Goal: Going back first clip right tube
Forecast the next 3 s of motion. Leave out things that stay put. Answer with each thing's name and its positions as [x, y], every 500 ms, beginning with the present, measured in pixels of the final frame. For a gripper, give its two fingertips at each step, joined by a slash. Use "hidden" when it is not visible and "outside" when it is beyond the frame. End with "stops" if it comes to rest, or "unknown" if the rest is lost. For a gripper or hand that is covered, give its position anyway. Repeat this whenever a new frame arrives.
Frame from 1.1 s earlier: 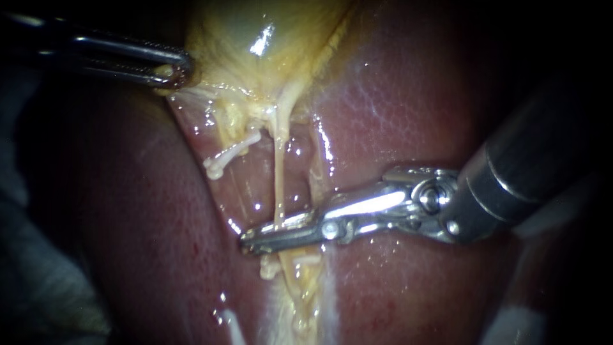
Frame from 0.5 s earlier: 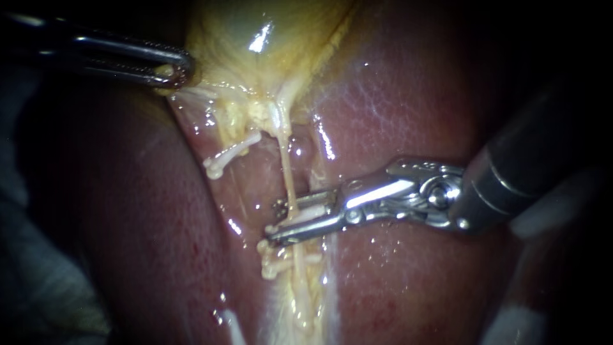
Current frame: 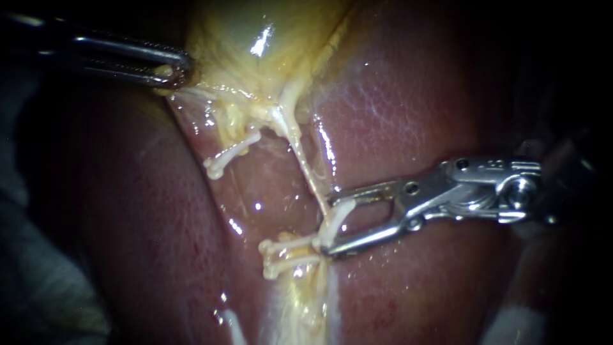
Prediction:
white surgical clip: [332, 224] [306, 223] [281, 222] [296, 220] [312, 218] [298, 219] [305, 222]
left gripper: [190, 65]/[186, 79] [191, 66]/[187, 79] [192, 66]/[188, 80] [192, 66]/[188, 80] [192, 66]/[189, 80] [191, 67]/[187, 80] [216, 82]/[212, 95]
right gripper: [326, 199]/[323, 252] [291, 202]/[290, 251] [256, 204]/[258, 249] [283, 195]/[285, 245] [310, 185]/[312, 240] [357, 175]/[361, 233] [371, 166]/[374, 227]

